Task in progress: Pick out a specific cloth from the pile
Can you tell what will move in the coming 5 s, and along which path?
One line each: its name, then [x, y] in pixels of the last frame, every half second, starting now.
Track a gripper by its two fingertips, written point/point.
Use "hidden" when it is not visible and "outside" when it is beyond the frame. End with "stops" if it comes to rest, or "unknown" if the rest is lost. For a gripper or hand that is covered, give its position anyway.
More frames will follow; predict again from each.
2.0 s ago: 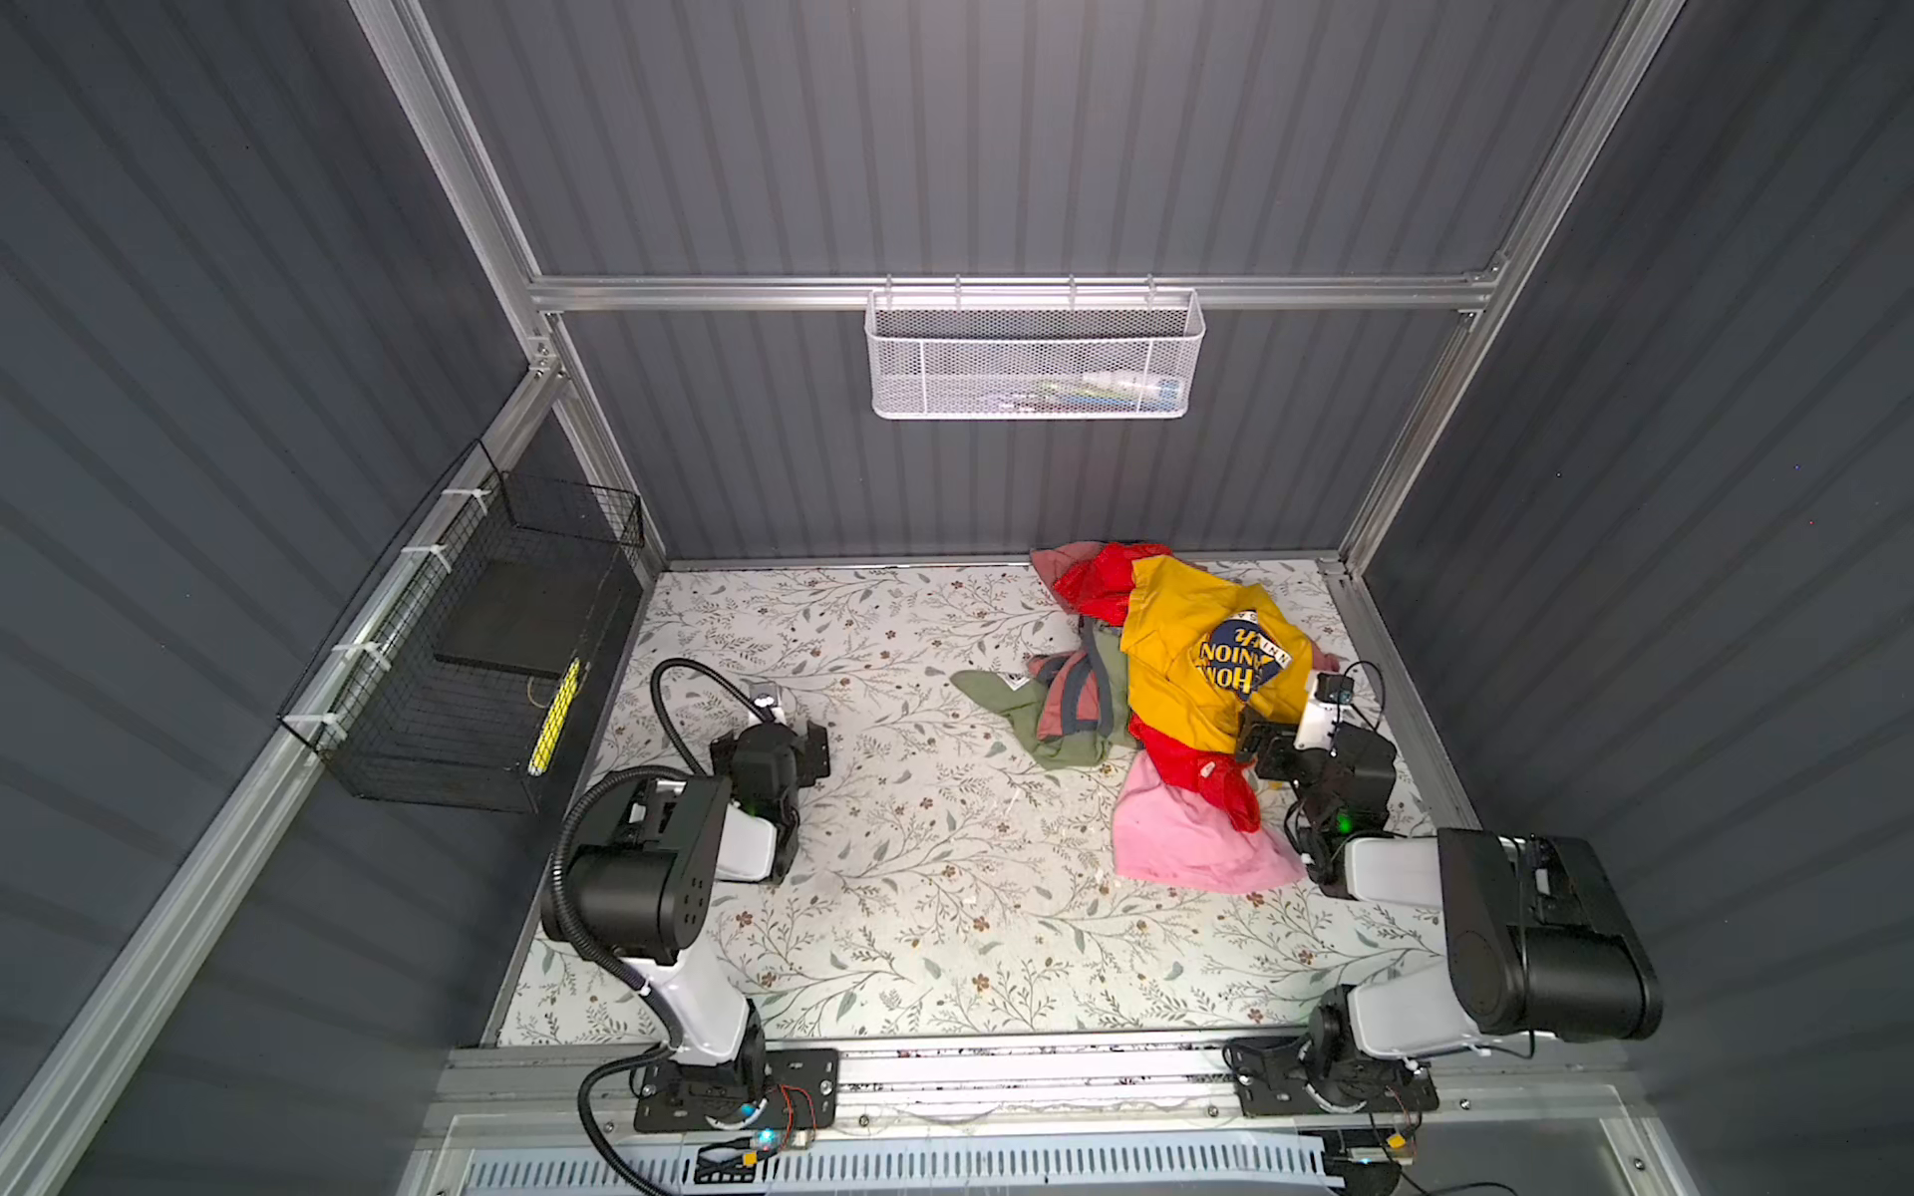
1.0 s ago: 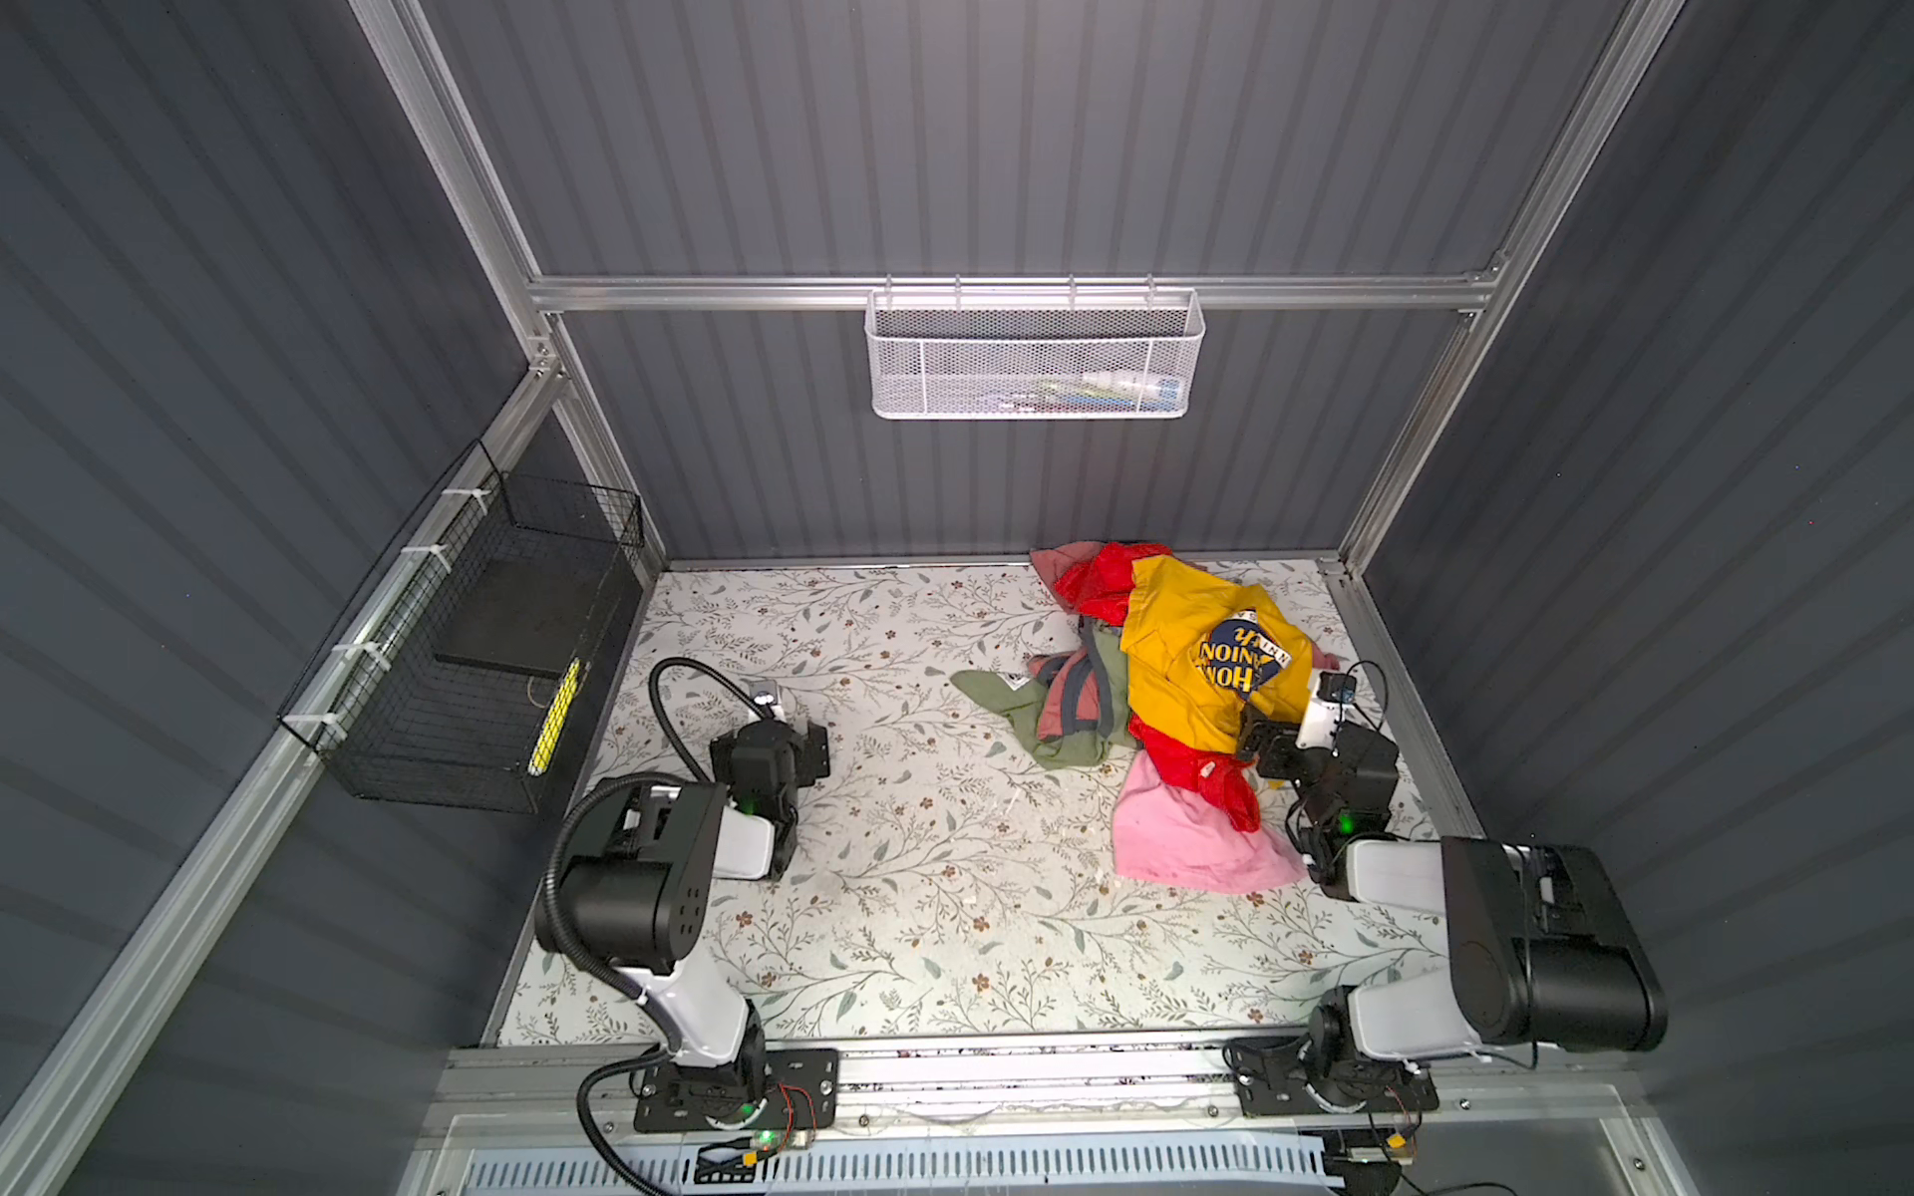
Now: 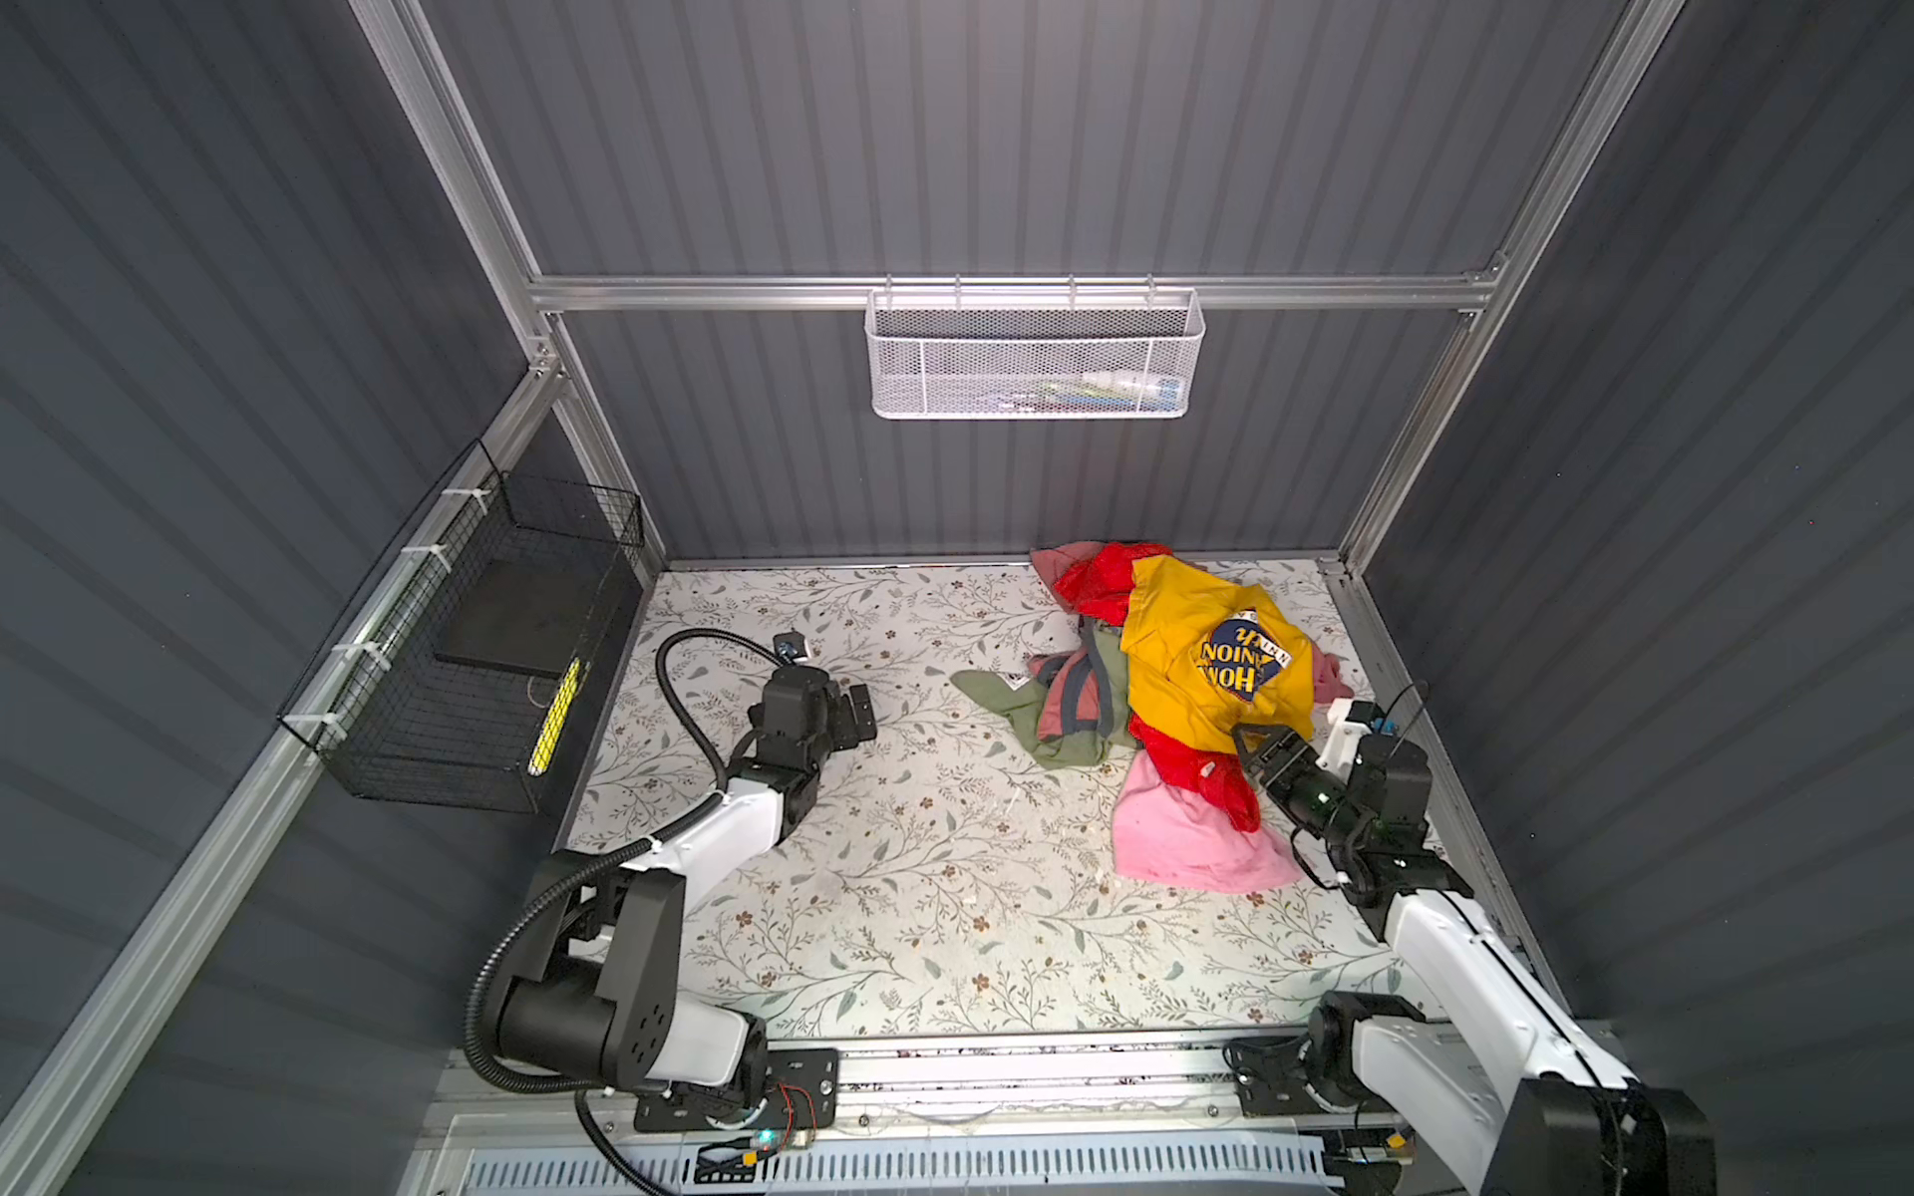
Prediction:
red cloth: [1160, 688] [1160, 688] [1160, 688] [1155, 683] [1154, 677] [1163, 678] [1179, 687] [1197, 696] [1214, 694] [1188, 715] [1183, 721]
yellow printed shirt: [1214, 658] [1214, 658] [1214, 658] [1206, 647] [1195, 626] [1193, 616] [1196, 612] [1198, 611] [1194, 615] [1181, 673] [1187, 689]
robot's left gripper: [789, 705]/[859, 692] [788, 706]/[858, 692] [782, 707]/[853, 691] [782, 711]/[853, 695] [782, 712]/[853, 696] [785, 717]/[856, 701] [789, 719]/[859, 705] [793, 721]/[863, 707] [798, 719]/[868, 707] [802, 723]/[872, 711] [988, 719]/[1052, 740]
robot's right gripper: [1238, 726]/[1265, 755] [1199, 765]/[1228, 792] [1199, 764]/[1214, 777] [1190, 734]/[1190, 734] [1197, 683]/[1198, 683] [1221, 646]/[1221, 646] [1255, 630]/[1255, 630] [1283, 612]/[1284, 612] [1304, 578]/[1305, 578] [1219, 620]/[1220, 620] [1180, 630]/[1180, 631]

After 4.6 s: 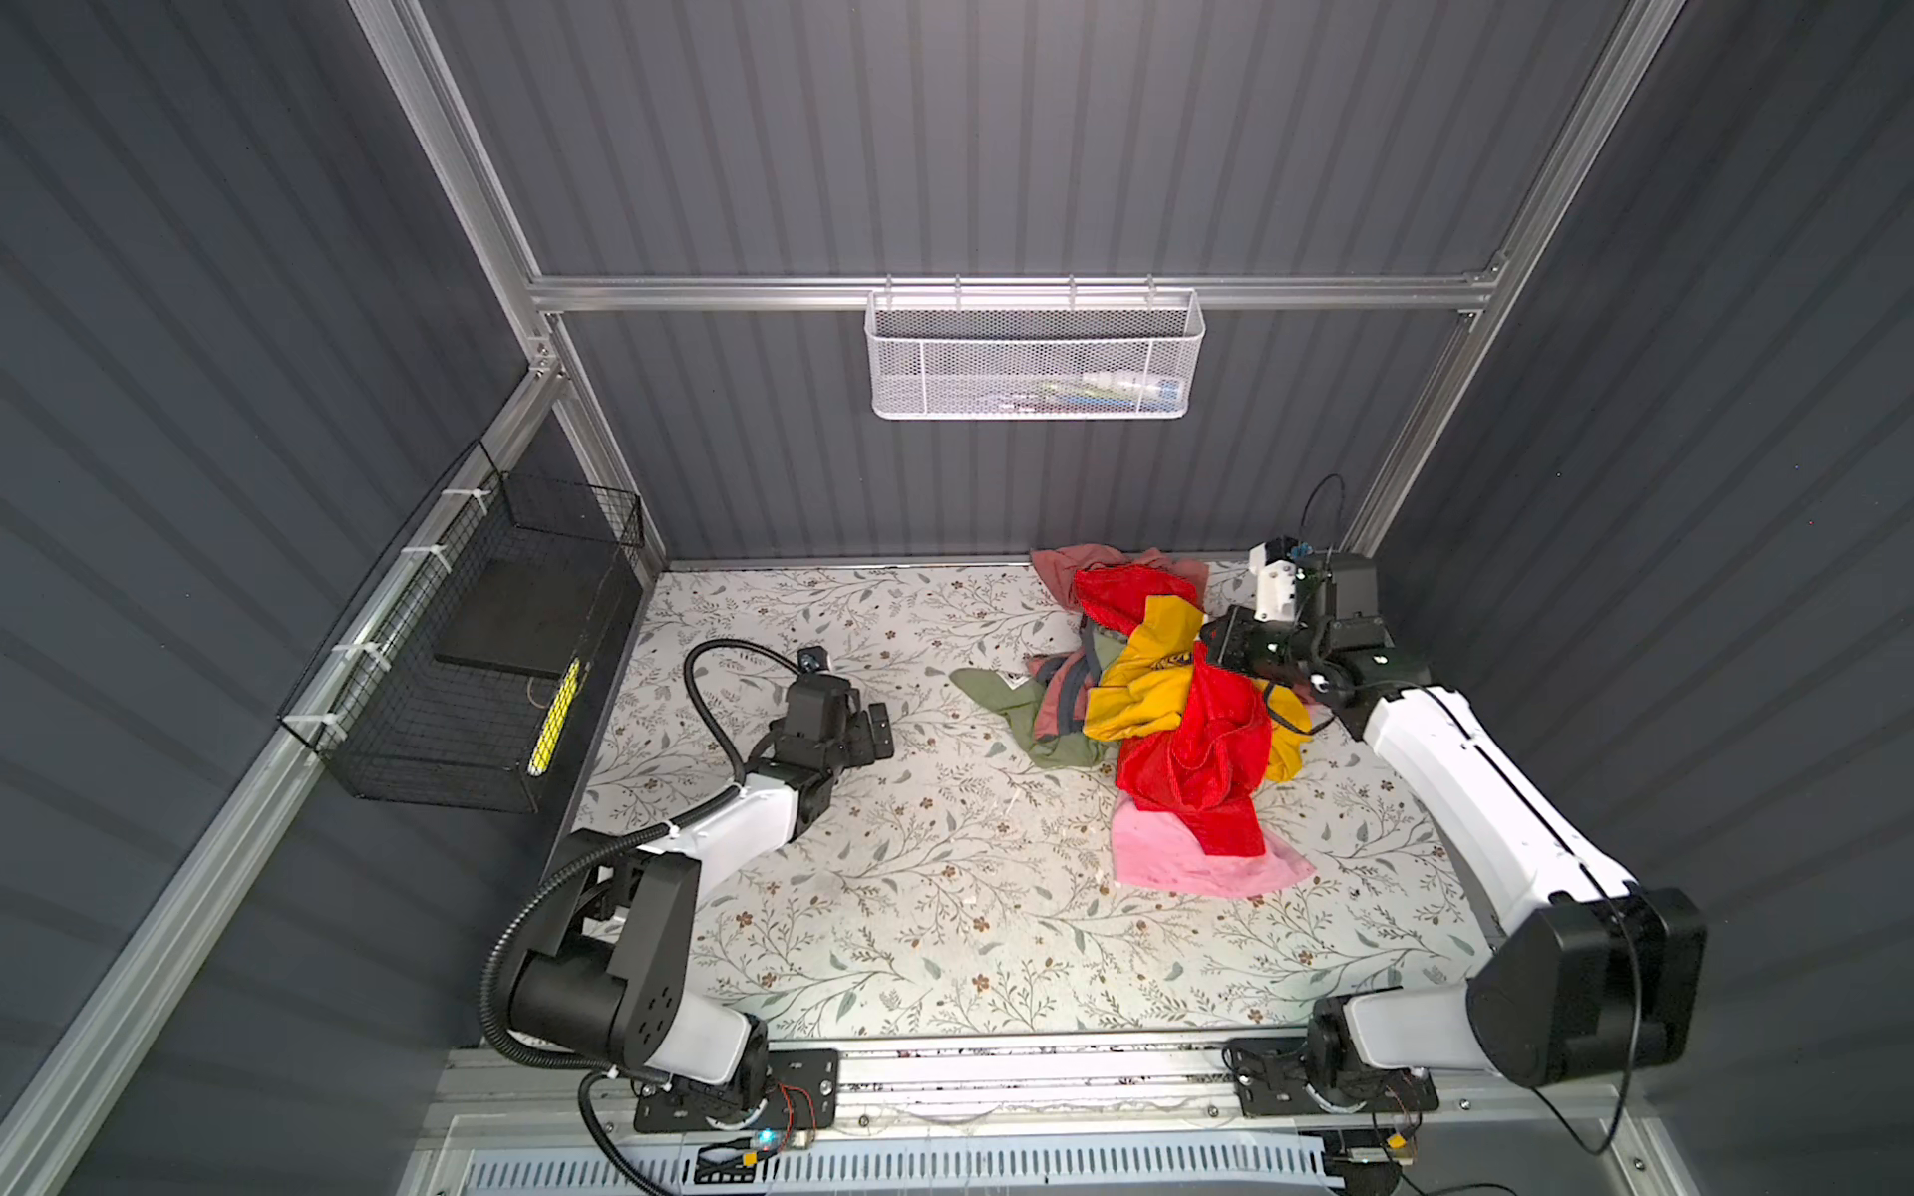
red cloth: [1181, 721] [1184, 721] [1189, 722] [1192, 724] [1195, 713] [1197, 700] [1186, 694] [1176, 666] [1167, 636] [1160, 605] [1098, 592]
yellow printed shirt: [1178, 688] [1189, 690] [1199, 691] [1210, 691] [1224, 684] [1234, 682] [1233, 708] [1234, 736] [1234, 755] stops
robot's left gripper: [812, 726]/[881, 715] [1034, 726]/[1097, 755] [1127, 760]/[1186, 794] [1173, 742]/[1174, 743] [1191, 673]/[1195, 675] [1220, 641]/[1223, 643] [1143, 636]/[1146, 639] [1152, 629]/[1156, 632] [1166, 568]/[1170, 571] [1165, 530]/[1169, 533] [1088, 484]/[1093, 487]
robot's right gripper: [1206, 625]/[1207, 625] [1178, 634]/[1179, 634] [1189, 627]/[1190, 627] [1207, 642]/[1233, 661] [1243, 650]/[1285, 679] [1264, 668]/[1305, 702] [1274, 701]/[1324, 742] [1268, 710]/[1317, 749] [1243, 719]/[1286, 757] stops

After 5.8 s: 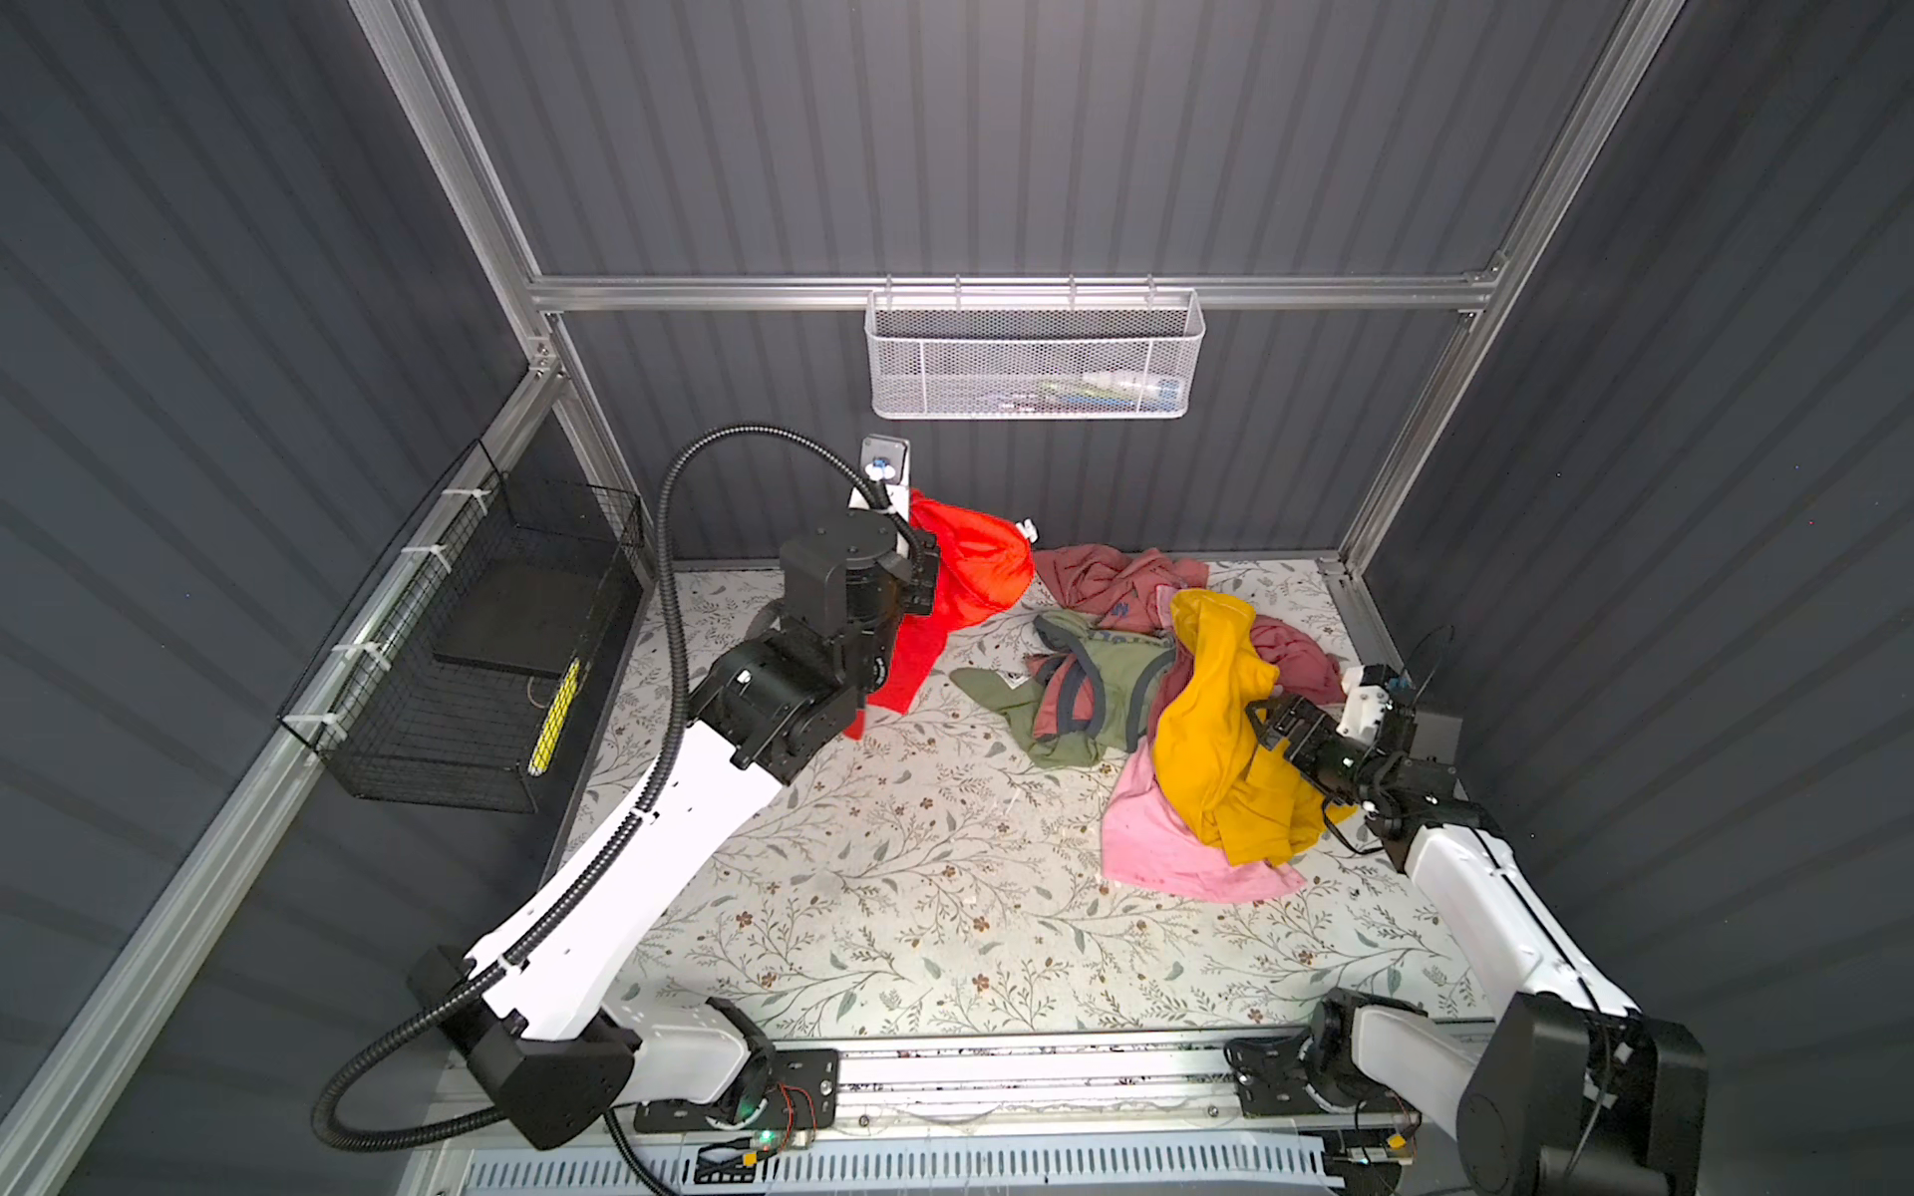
red cloth: [939, 592] [871, 629] [900, 632] [840, 745] stops
robot's left gripper: [889, 509]/[894, 510] [840, 553]/[844, 553] [848, 532]/[853, 532] [800, 676]/[805, 676] [820, 705]/[824, 706] [806, 738]/[857, 740] [810, 709]/[883, 715] [833, 710]/[903, 724] [849, 727]/[890, 734] [863, 725]/[871, 726] [844, 669]/[852, 673]

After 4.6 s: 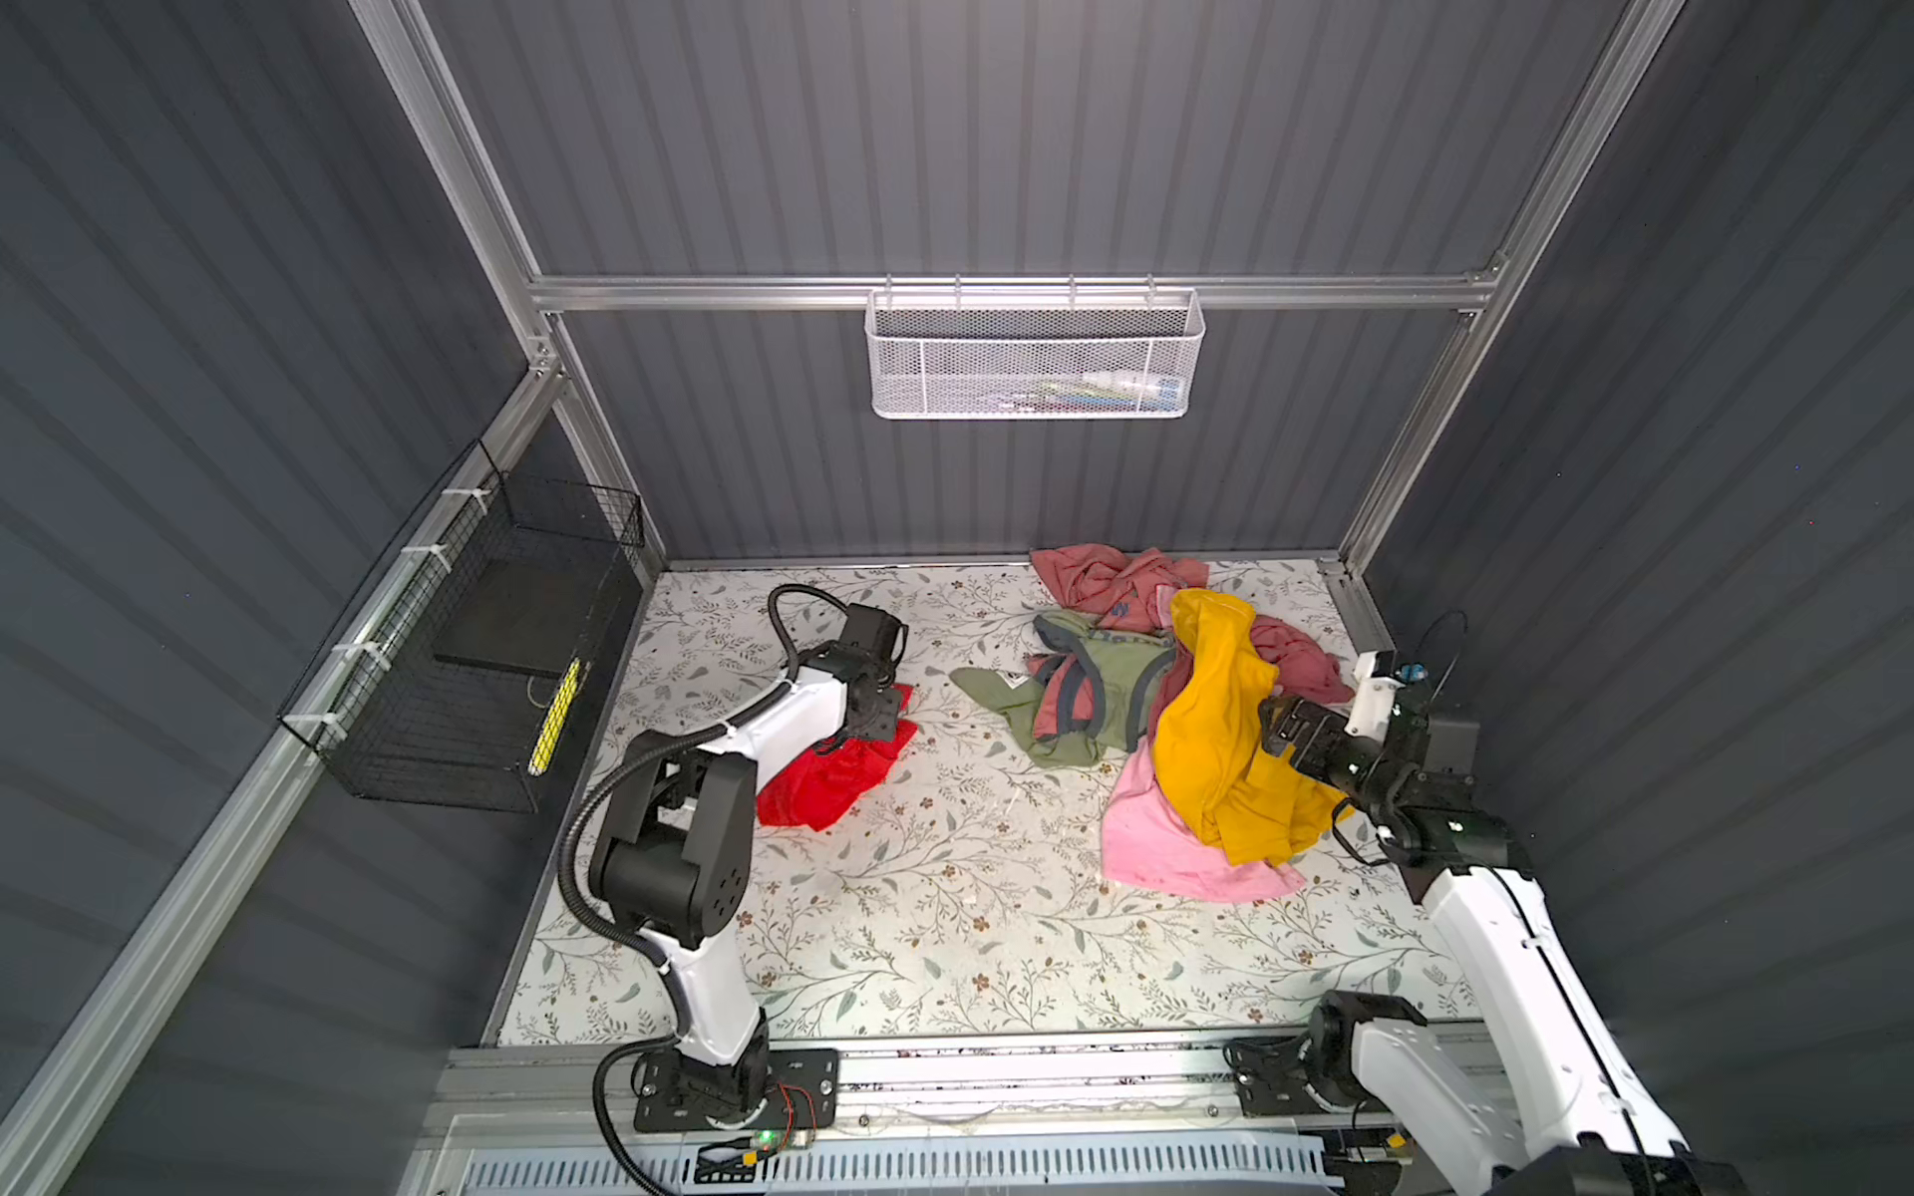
red cloth: [831, 762] [834, 753] [830, 745] [826, 736] [816, 722] [806, 708] [802, 695] [802, 679] stops
robot's left gripper: [857, 716]/[865, 718] [846, 665]/[854, 670] [863, 709]/[871, 712] [848, 685]/[857, 689] [830, 654]/[853, 666] [807, 611]/[869, 635] [774, 639]/[850, 652] [736, 754]/[817, 751] [725, 753]/[800, 744] [723, 738]/[794, 727] [727, 737]/[798, 726]
robot's right gripper: [1264, 701]/[1326, 729] [1247, 694]/[1312, 715] [1232, 690]/[1295, 710] [1231, 692]/[1296, 712] [1235, 693]/[1302, 714] [1235, 695]/[1304, 713] [1252, 716]/[1327, 728] [1251, 758]/[1326, 769] [1242, 720]/[1316, 726] [1255, 698]/[1327, 707] [1253, 700]/[1325, 709]

